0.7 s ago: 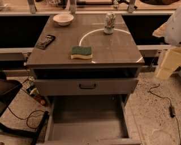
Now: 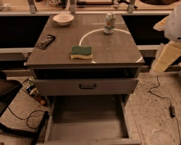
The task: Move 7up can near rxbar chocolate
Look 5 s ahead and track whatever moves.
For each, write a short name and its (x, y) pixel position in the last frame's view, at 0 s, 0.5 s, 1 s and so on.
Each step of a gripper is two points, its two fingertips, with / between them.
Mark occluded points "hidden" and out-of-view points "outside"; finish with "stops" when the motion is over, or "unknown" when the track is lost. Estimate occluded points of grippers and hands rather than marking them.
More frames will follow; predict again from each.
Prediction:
robot gripper: (153, 73)/(154, 27) (142, 55)/(147, 24) (131, 37)/(140, 20) (123, 24)/(134, 16) (121, 19)/(131, 13) (118, 17)/(128, 11) (109, 19)/(120, 12) (103, 21)/(113, 14) (102, 23)/(111, 15) (101, 23)/(109, 16) (102, 22)/(108, 17)

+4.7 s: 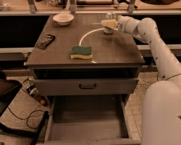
7up soda can: (110, 23) (109, 23) (109, 23) (107, 21) (103, 17) (99, 12) (90, 13) (78, 15) (66, 18) (59, 23) (56, 28)
robot gripper: (102, 23)/(109, 17) (102, 22)/(108, 17) (103, 22)/(107, 18) (101, 20)/(105, 16) (97, 16)/(101, 12) (93, 12)/(97, 7) (83, 13)/(87, 7) (71, 16)/(76, 9) (59, 19)/(64, 11) (52, 23)/(56, 15) (49, 27)/(54, 20)

